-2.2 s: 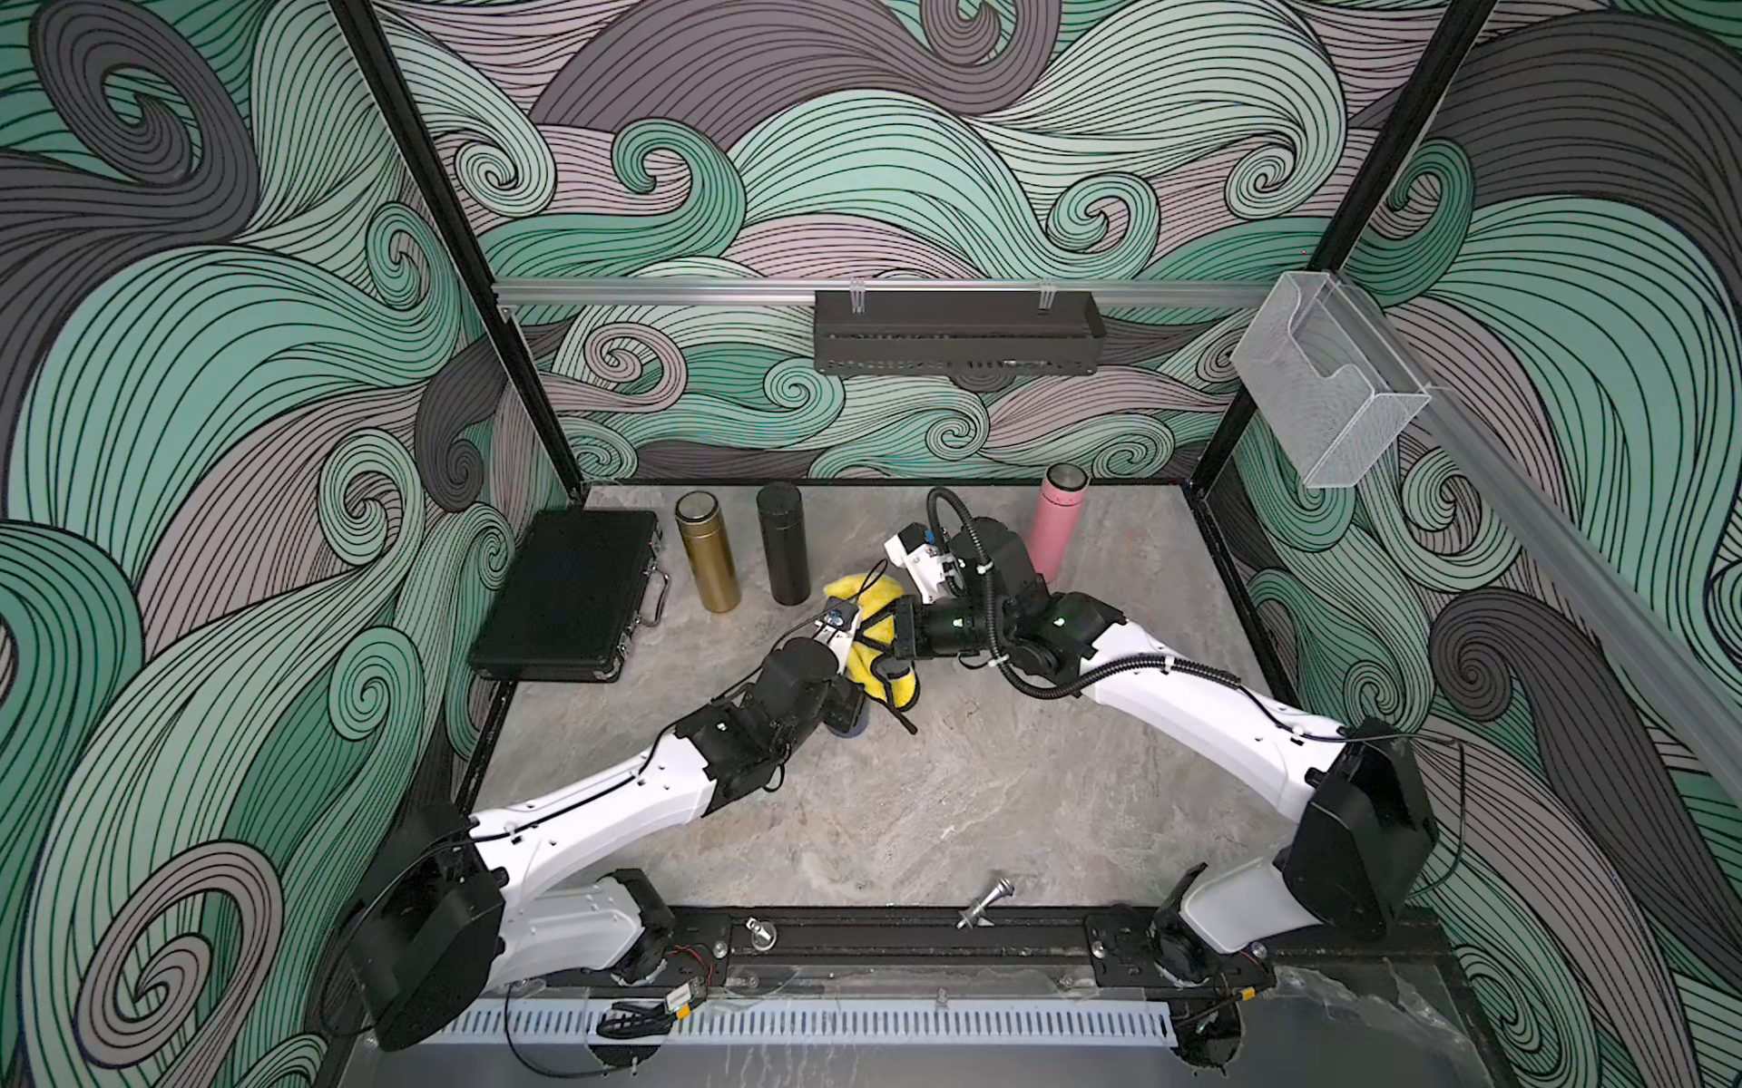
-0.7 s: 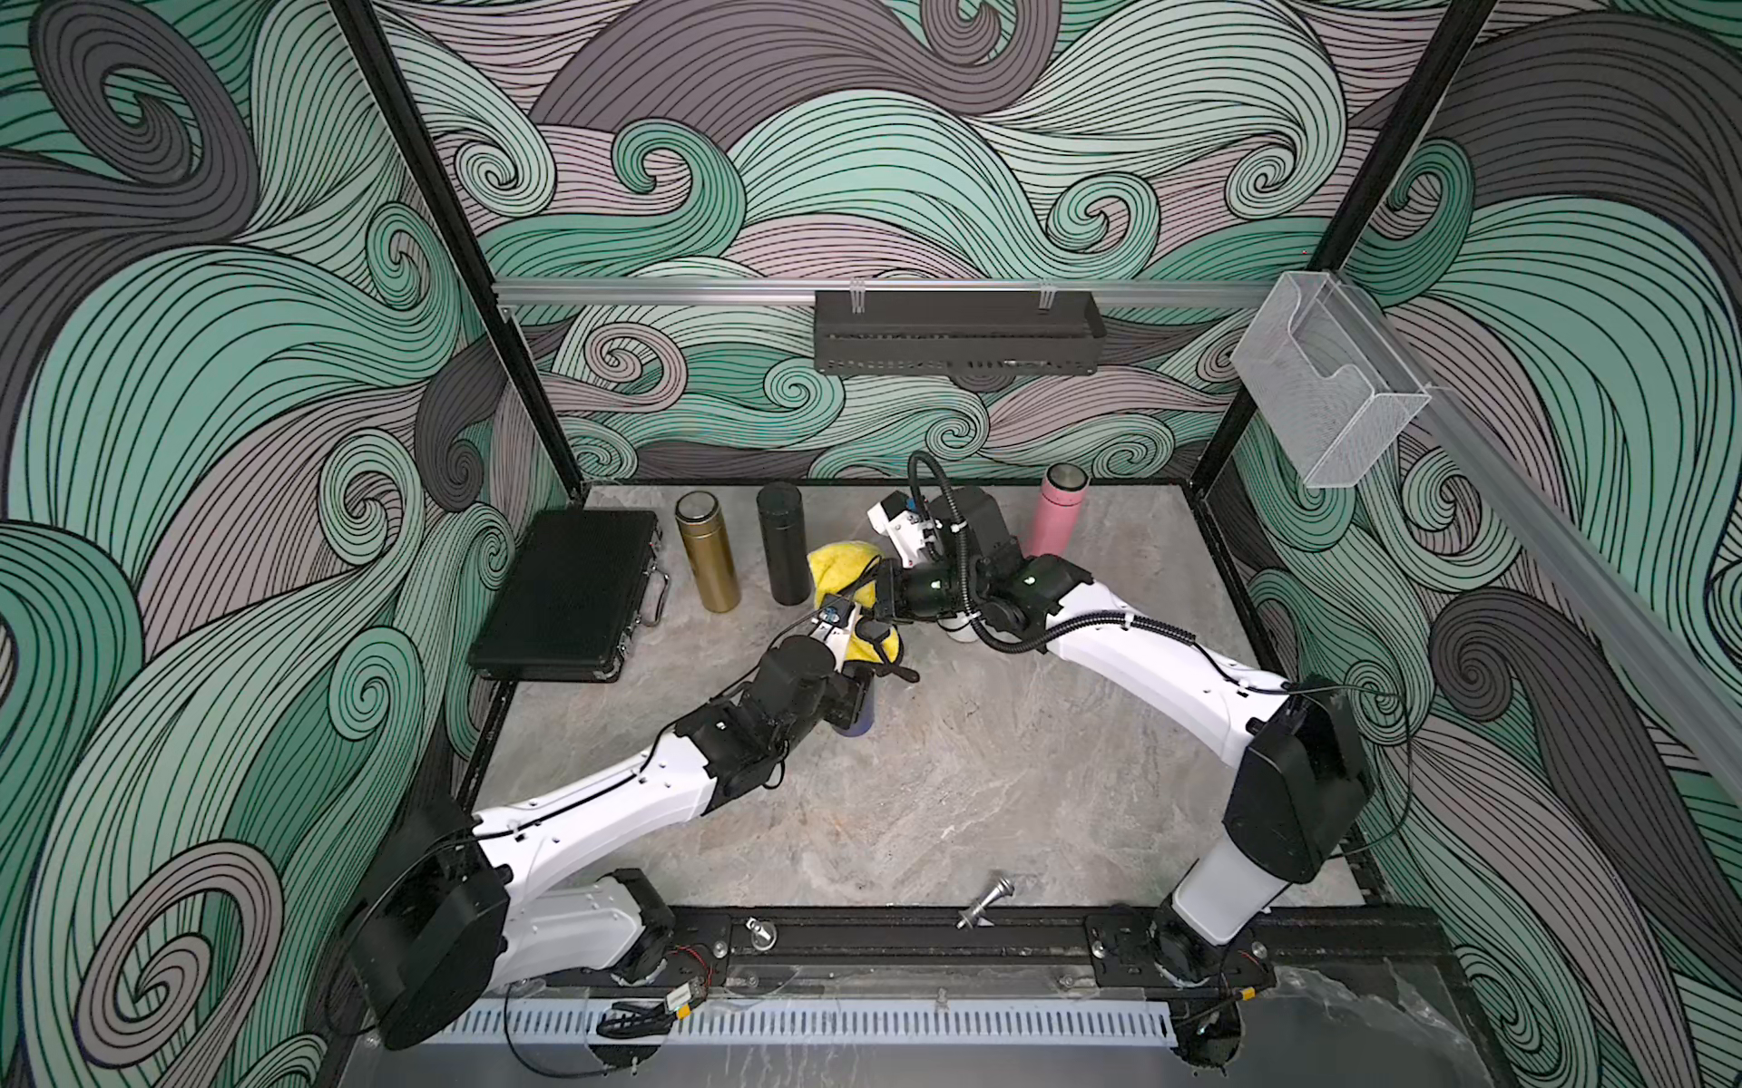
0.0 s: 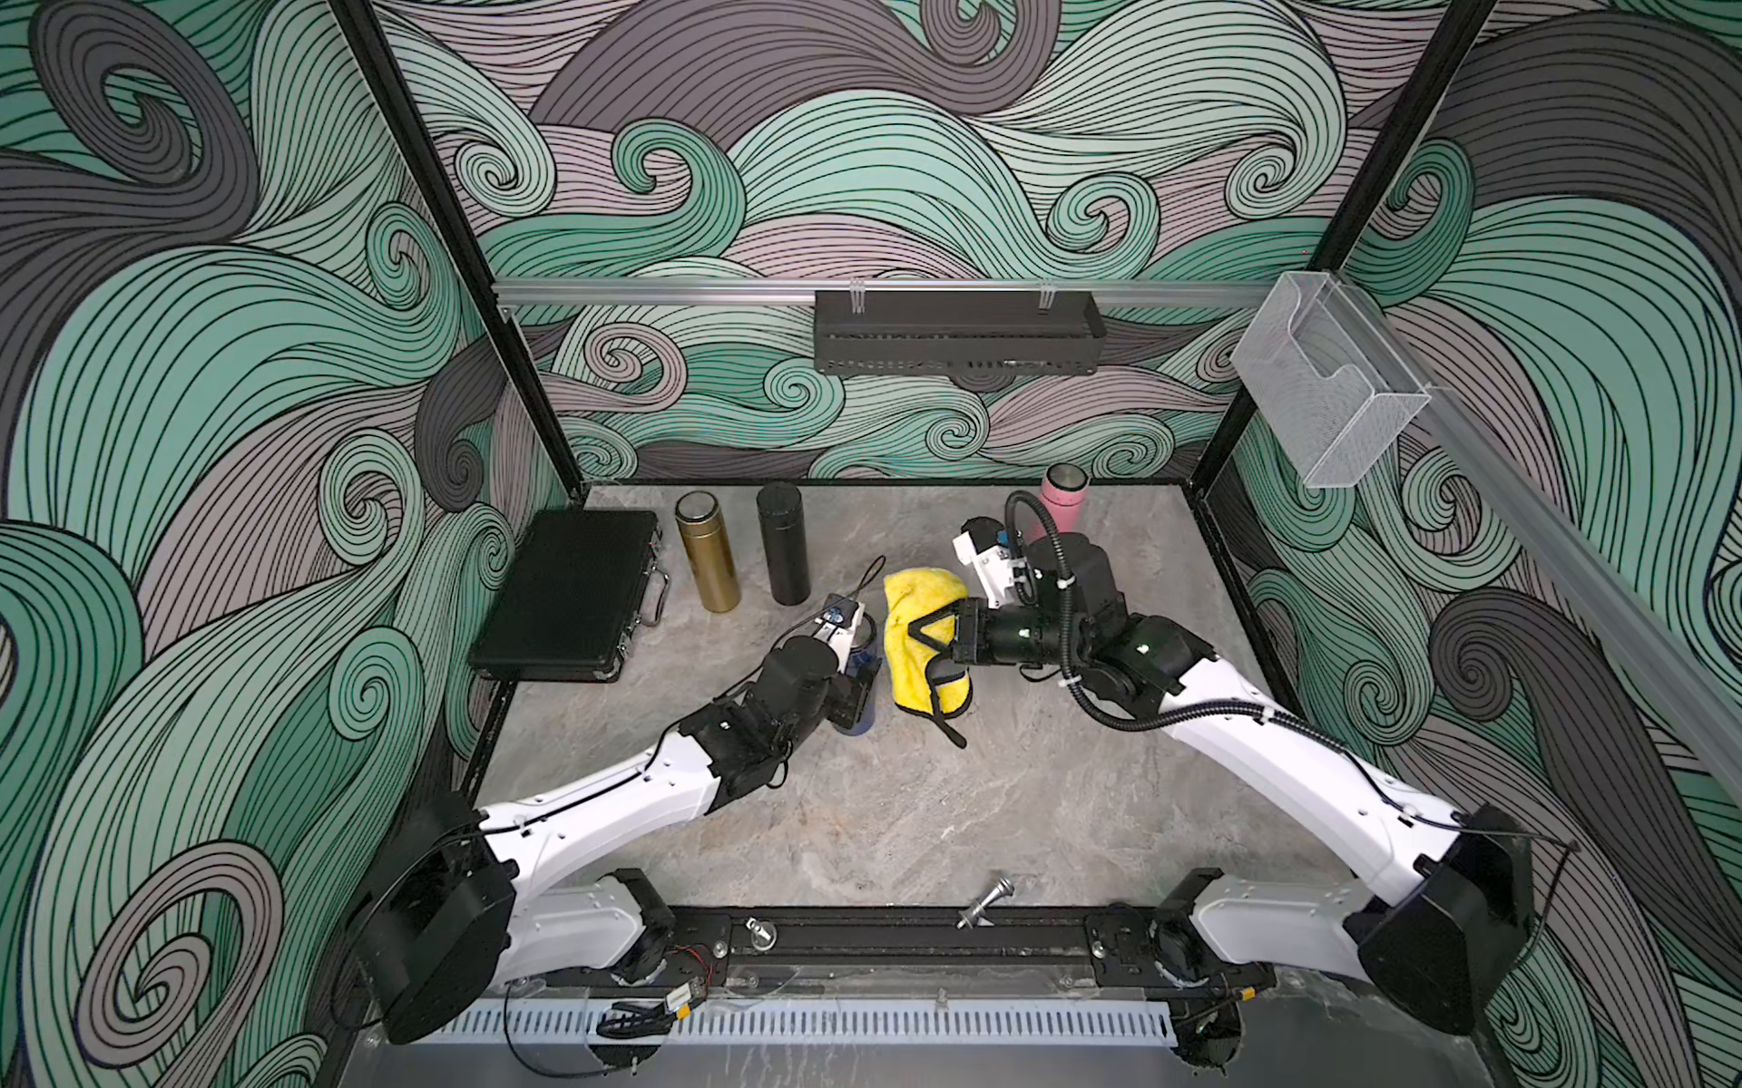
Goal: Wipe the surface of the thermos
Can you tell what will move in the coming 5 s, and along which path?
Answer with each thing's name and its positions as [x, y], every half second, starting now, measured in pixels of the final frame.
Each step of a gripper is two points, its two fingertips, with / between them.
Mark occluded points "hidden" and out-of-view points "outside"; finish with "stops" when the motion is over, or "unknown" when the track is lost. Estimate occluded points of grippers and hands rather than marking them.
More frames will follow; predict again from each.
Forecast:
blue thermos: [849, 675] [846, 677] [830, 617] stops
yellow cloth: [928, 642] [961, 650] [969, 718] [920, 699] [915, 702] [912, 704] [912, 703] [912, 702] [894, 705] [900, 694] [955, 696]
left gripper: [871, 691]/[827, 669] [866, 694]/[825, 672] [827, 636]/[825, 588] [822, 645]/[830, 593] [819, 643]/[827, 590] [817, 641]/[825, 587] [819, 639]/[827, 586] [822, 637]/[830, 585] [822, 635]/[830, 584] [824, 632]/[832, 581] [836, 629]/[833, 586]
right gripper: [917, 642]/[915, 626] [947, 645]/[945, 628] [961, 715]/[958, 702] [909, 696]/[906, 683] [905, 699]/[902, 686] [901, 701]/[898, 688] [901, 699]/[897, 685] [901, 697]/[896, 683] [883, 700]/[880, 687] [889, 689]/[885, 674] [945, 697]/[941, 679]

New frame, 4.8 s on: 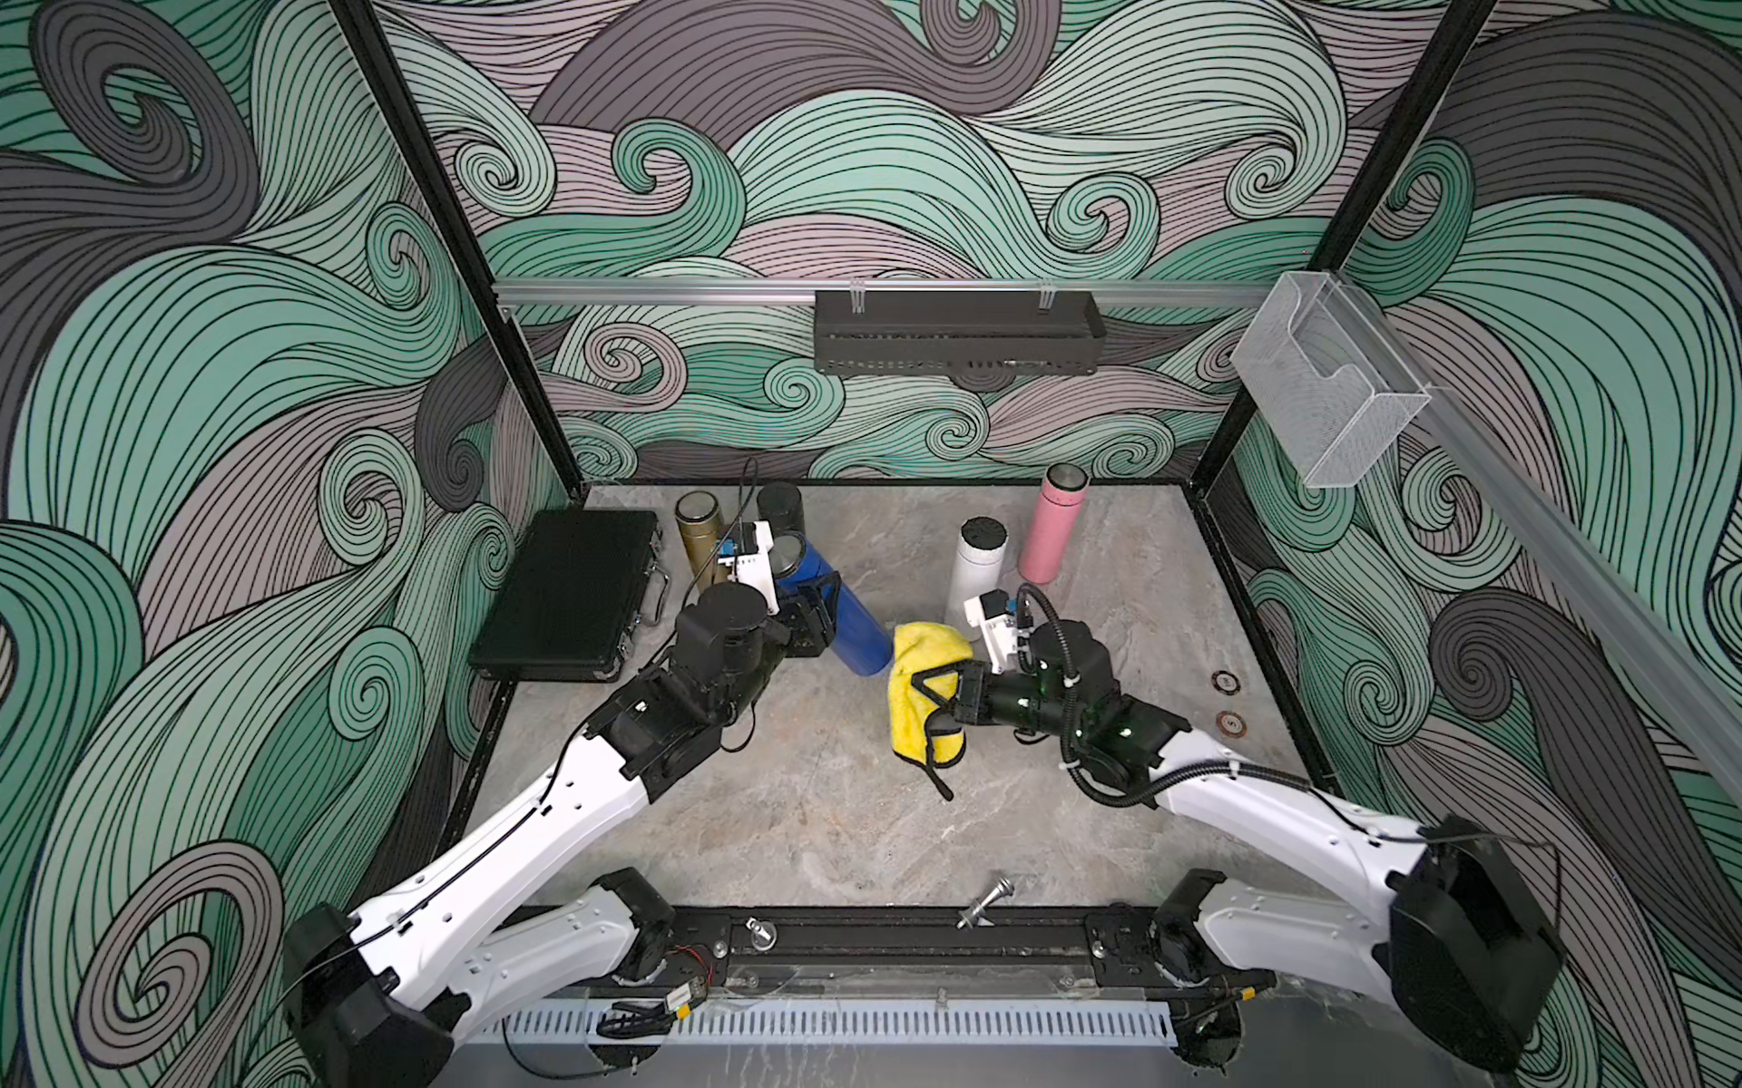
blue thermos: [833, 607] [840, 627] [846, 647] [846, 647] [846, 656] [846, 656] [846, 656] [846, 656] [846, 650] [849, 558] [855, 549]
yellow cloth: [931, 694] [992, 700] [1053, 707] [1042, 713] [1056, 715] stops
left gripper: [827, 628]/[836, 579] [848, 630]/[830, 597] [868, 631]/[825, 615] [871, 631]/[825, 615] [885, 626]/[830, 601] [828, 628]/[805, 599] [770, 645]/[756, 600] [743, 653]/[727, 598] [743, 647]/[724, 593] [751, 642]/[735, 590] [757, 642]/[743, 590]
right gripper: [920, 694]/[915, 677] [983, 703]/[981, 683] [1045, 713]/[1048, 688] [1034, 715]/[1037, 691] [1032, 696]/[1037, 653] [940, 659]/[928, 612] [855, 654]/[840, 607] [825, 664]/[814, 617] [833, 645]/[857, 617] [830, 552]/[868, 539] [836, 547]/[874, 536]

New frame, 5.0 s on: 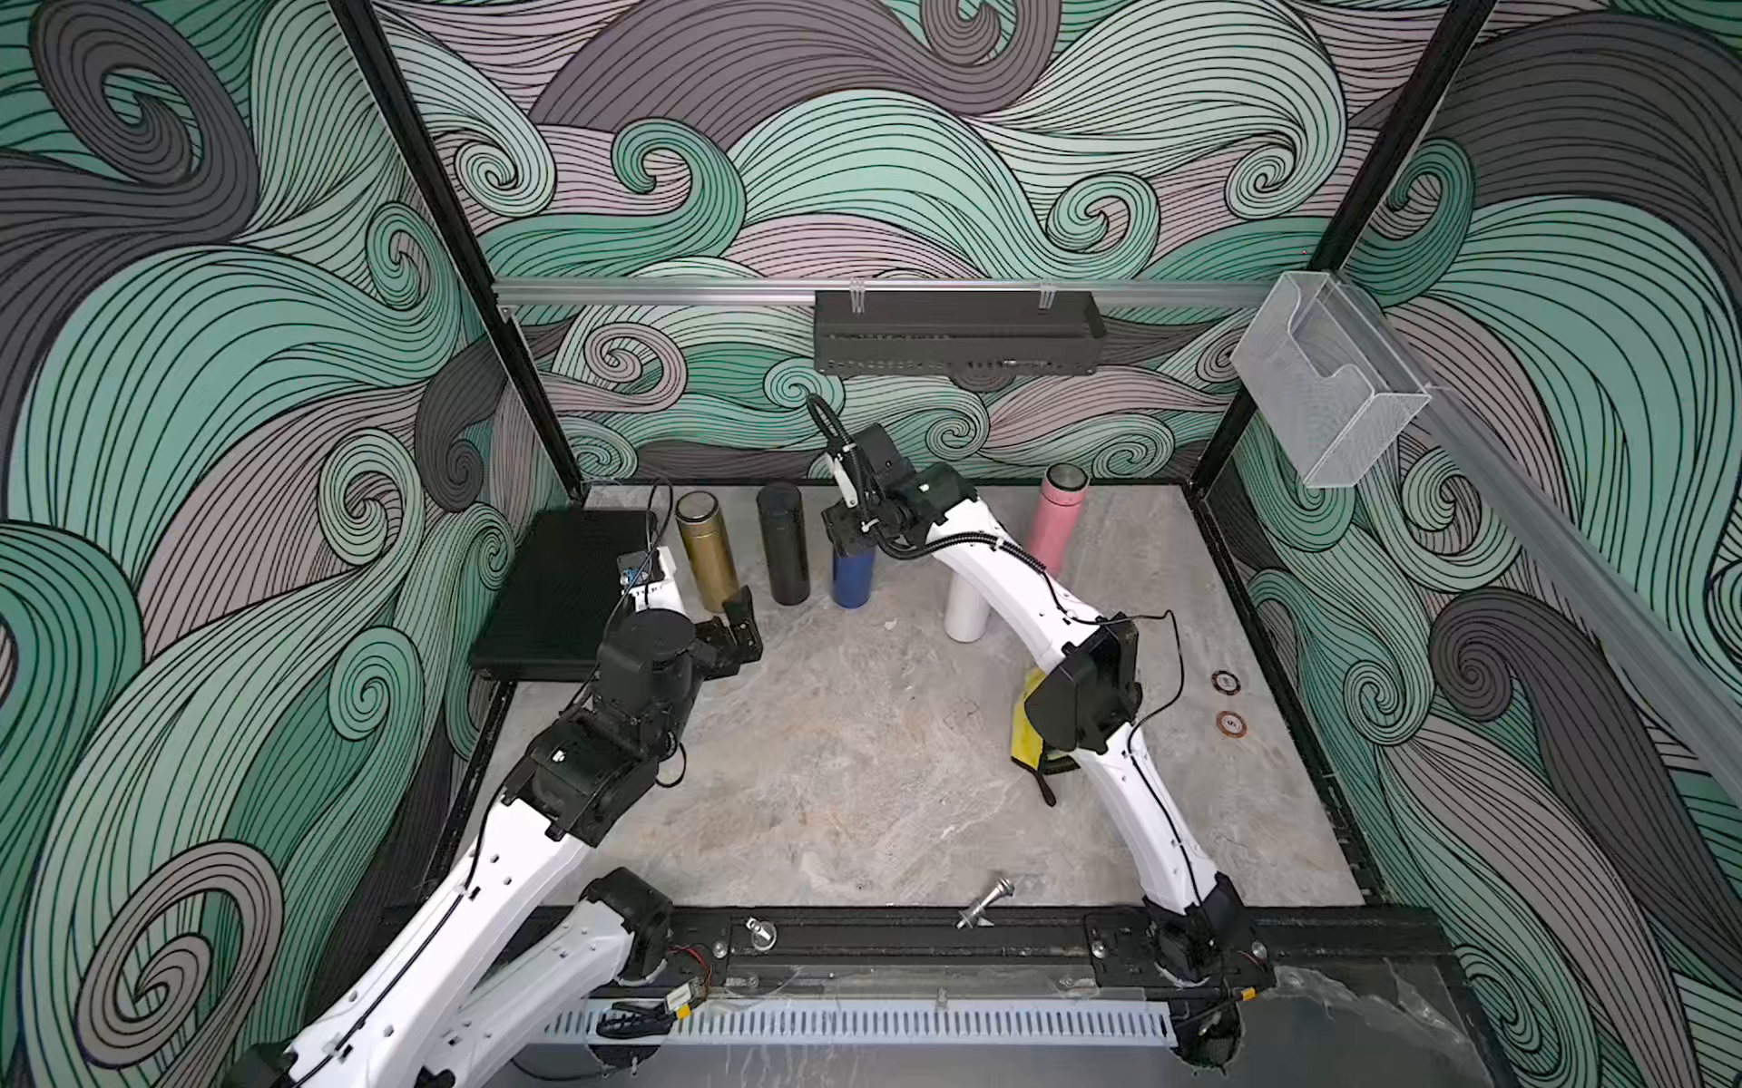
white thermos: [974, 579] [974, 579] [974, 579] [974, 579] [974, 579] [974, 579] [974, 579] [974, 579] [974, 579] [917, 608] [866, 634]
left gripper: [757, 642]/[743, 590] [761, 642]/[747, 590] [764, 640]/[752, 588] [812, 623]/[804, 574] [924, 588]/[924, 547] [992, 564]/[998, 523] [1009, 564]/[992, 527] [1006, 567]/[970, 539] [999, 566]/[958, 544] [935, 602]/[913, 570] [878, 635]/[871, 593]
right gripper: [836, 547]/[874, 536] [832, 549]/[878, 534] [831, 539]/[860, 511] [893, 560]/[888, 512] [1037, 642]/[1033, 589] [1096, 683]/[1095, 630] [1095, 693]/[1097, 641] [1092, 700]/[1096, 649] [1089, 707]/[1094, 656] [1069, 710]/[1073, 663] [1052, 712]/[1055, 671]

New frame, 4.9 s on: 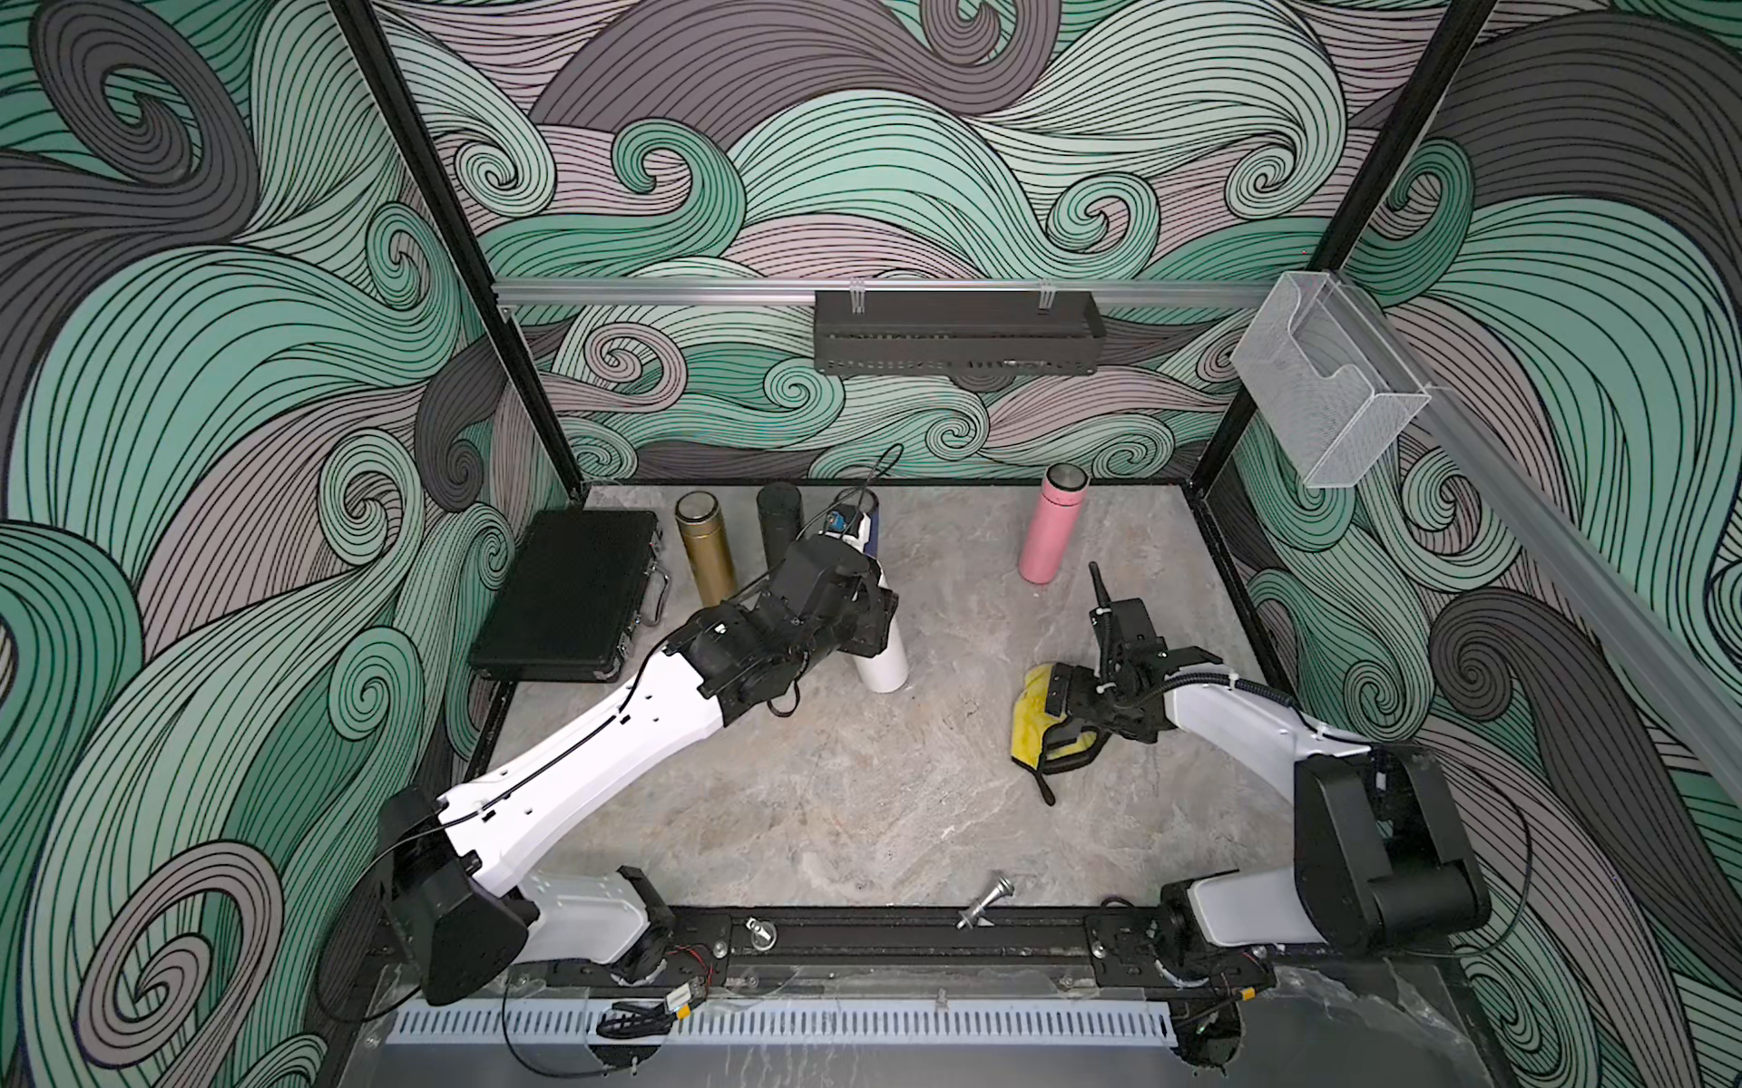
white thermos: [871, 631] [844, 645] [833, 660] [836, 660] [843, 646] [855, 631] [881, 624] [897, 630] [903, 645] [910, 670] [926, 693]
yellow cloth: [1059, 715] [1051, 711] [984, 710] [912, 708] [874, 689] [863, 680] [852, 682] [918, 669] [977, 652] [953, 687] [946, 666]
left gripper: [885, 631]/[876, 590] [853, 649]/[851, 606] [835, 664]/[839, 619] [830, 663]/[842, 620] [830, 649]/[842, 608] [833, 634]/[844, 593] [844, 626]/[859, 584] [862, 634]/[884, 591] [880, 657]/[907, 614] [887, 684]/[916, 643] [901, 704]/[935, 673]
right gripper: [1053, 713]/[1056, 669] [1046, 711]/[1050, 681] [984, 721]/[983, 690] [913, 729]/[906, 692] [876, 715]/[869, 674] [868, 715]/[863, 669] [855, 713]/[850, 665] [915, 700]/[916, 653] [972, 672]/[973, 638] [953, 683]/[947, 664] [946, 658]/[938, 639]

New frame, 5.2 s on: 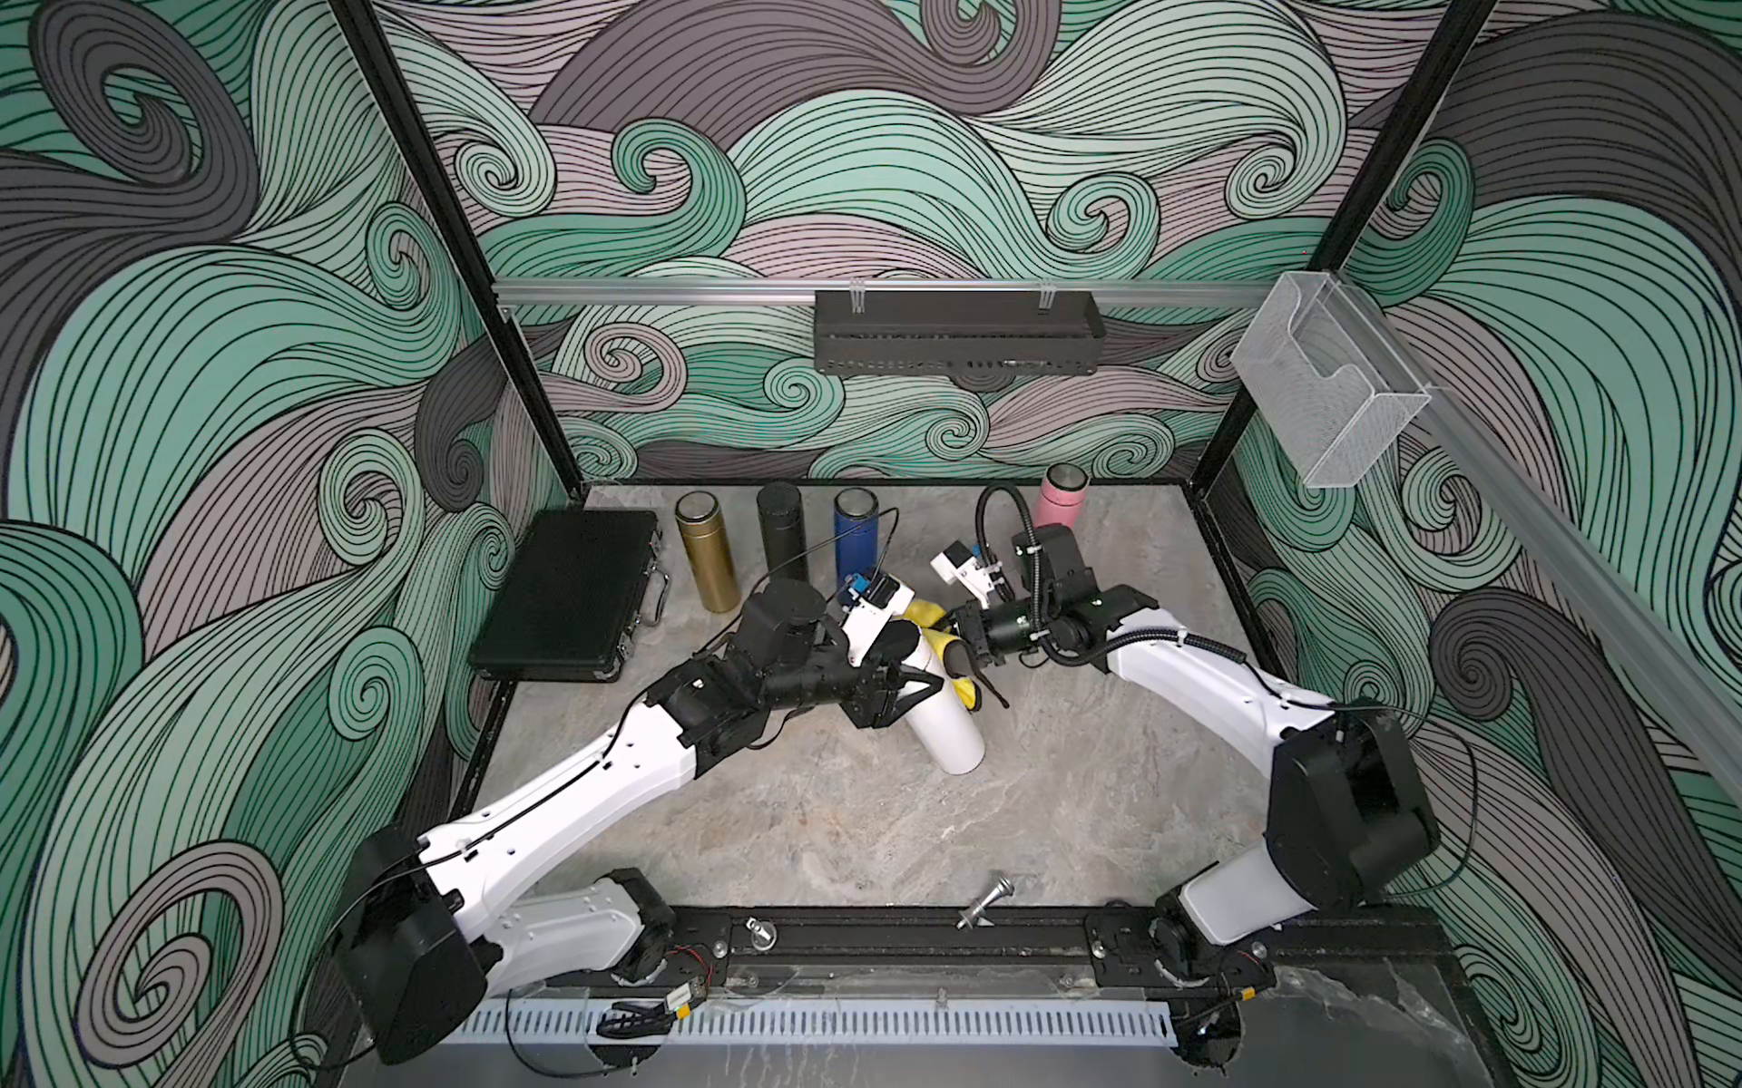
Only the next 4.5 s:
white thermos: [931, 699] [934, 704] [912, 707] [899, 664] [904, 646] [909, 640] [908, 650] [901, 670] stops
yellow cloth: [942, 653] [950, 672] [961, 702] [966, 682] [962, 718] [936, 732] [930, 719] [911, 731] [910, 736] [936, 729]
left gripper: [906, 710]/[942, 683] [909, 715]/[947, 685] [896, 713]/[936, 677] [885, 672]/[921, 632] [891, 655]/[926, 616] [896, 652]/[928, 608] [900, 663]/[922, 621] [916, 676]/[882, 643] stops
right gripper: [942, 645]/[934, 626] [953, 664]/[945, 642] [966, 696]/[961, 675] [961, 682]/[953, 666] [958, 719]/[952, 702] [939, 744]/[928, 718] [938, 735]/[924, 703] [914, 747]/[903, 715] [913, 753]/[902, 721] [936, 748]/[928, 713]

